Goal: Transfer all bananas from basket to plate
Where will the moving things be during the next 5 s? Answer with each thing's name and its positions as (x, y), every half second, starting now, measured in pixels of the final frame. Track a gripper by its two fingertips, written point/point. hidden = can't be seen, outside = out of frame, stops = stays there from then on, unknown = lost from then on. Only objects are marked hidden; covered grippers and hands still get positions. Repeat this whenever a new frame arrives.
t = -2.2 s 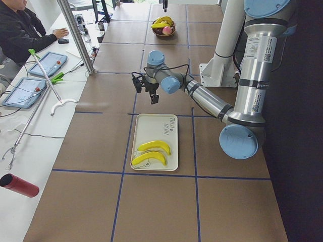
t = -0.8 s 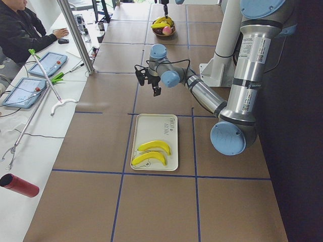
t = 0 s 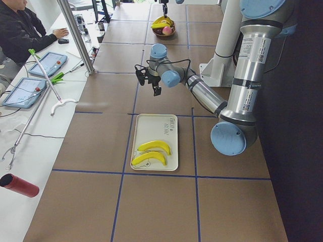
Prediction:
darker yellow banana: (163, 20) (156, 10) (150, 6) (145, 16) (155, 31) (160, 40) (160, 43) (161, 45) (161, 45) (161, 45) (157, 55)
robot's left gripper: (155, 96)/(150, 84) (155, 96)/(150, 85) (155, 95)/(150, 83) (153, 78)/(148, 66) (153, 59)/(148, 46) (155, 51)/(150, 38) (157, 49)/(152, 36) (159, 50)/(155, 38) (160, 48)/(158, 42) (160, 47)/(158, 43) (154, 50)/(152, 46)
robot's right gripper: (166, 18)/(166, 17) (162, 8)/(161, 7) (155, 3)/(154, 3) (151, 15)/(151, 15) (161, 34)/(160, 34) (169, 42)/(168, 42) (170, 44)/(169, 43) (171, 44)/(170, 43) (171, 44)/(170, 44) (172, 43)/(170, 42) (173, 39)/(170, 39)

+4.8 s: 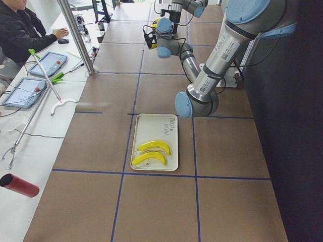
darker yellow banana: (161, 45) (153, 66) (151, 93) (153, 120) (153, 126) (153, 131) (152, 136) stops
robot's left gripper: (158, 47)/(157, 43) (149, 61)/(147, 58) (147, 99)/(145, 95) (149, 125)/(148, 121) (148, 134)/(146, 130) (146, 137)/(144, 131) (147, 134)/(143, 123) (151, 113)/(148, 101) (153, 105)/(150, 93) (153, 104)/(150, 92) (153, 102)/(150, 90)
robot's right gripper: (173, 41)/(170, 40) (173, 38)/(171, 38) (171, 34)/(169, 33) (169, 33)/(168, 32) (170, 32)/(169, 30) (170, 31)/(169, 30) (167, 28)/(166, 26) (166, 23)/(166, 20) (164, 24)/(164, 19) (164, 26)/(164, 19) (162, 28)/(164, 20)

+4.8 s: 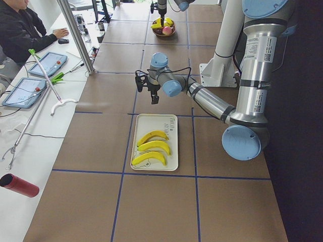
bright yellow banana: (160, 26) (160, 26) (160, 26) (160, 23) (159, 16) (158, 10) (158, 11) (157, 12) (161, 20) (169, 35) (172, 40)
robot's left gripper: (153, 103)/(150, 91) (153, 101)/(150, 89) (153, 100)/(150, 88) (153, 100)/(150, 87) (153, 99)/(149, 87) (153, 98)/(150, 86) (153, 97)/(149, 85) (153, 81)/(148, 68) (156, 62)/(150, 50) (156, 55)/(152, 41) (163, 50)/(160, 36)
robot's right gripper: (163, 27)/(164, 19) (162, 28)/(164, 21) (162, 29)/(164, 21) (162, 28)/(163, 23) (162, 25)/(163, 22) (162, 12)/(161, 9) (160, 10)/(159, 8) (158, 9)/(158, 9) (159, 18)/(159, 19) (169, 33)/(169, 35) (176, 39)/(175, 41)

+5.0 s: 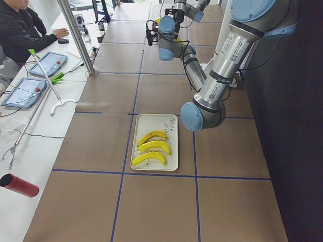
bright yellow banana: (172, 40) (172, 41) (173, 41) (173, 42) (171, 42) (169, 47) (161, 66) (153, 85) (150, 105) (152, 119) (152, 126)
robot's left gripper: (164, 49)/(161, 36) (169, 46)/(166, 32) (171, 46)/(169, 33) (171, 44)/(169, 36) (170, 43)/(169, 38) (165, 43)/(164, 38) (153, 54)/(151, 50) (144, 83)/(142, 80) (145, 111)/(143, 108) (147, 122)/(145, 119) (147, 125)/(142, 118)
robot's right gripper: (176, 40)/(176, 41) (178, 42)/(177, 43) (178, 42)/(177, 43) (178, 41)/(177, 43) (177, 38)/(177, 41) (178, 35)/(177, 40) (180, 30)/(179, 35) (173, 26)/(172, 29) (160, 19)/(159, 19) (152, 13)/(151, 12) (149, 9)/(147, 5)

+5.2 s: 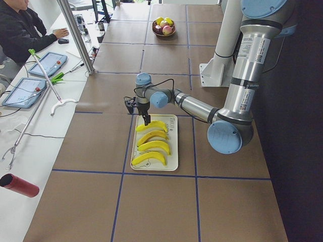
robot's left gripper: (146, 125)/(141, 116) (143, 123)/(140, 113) (135, 135)/(135, 122) (129, 160)/(133, 144) (138, 175)/(141, 156) (145, 174)/(146, 155) stops
robot's right gripper: (150, 6)/(148, 2) outside outside outside outside (161, 0)/outside (161, 1)/outside (161, 0)/outside outside stops

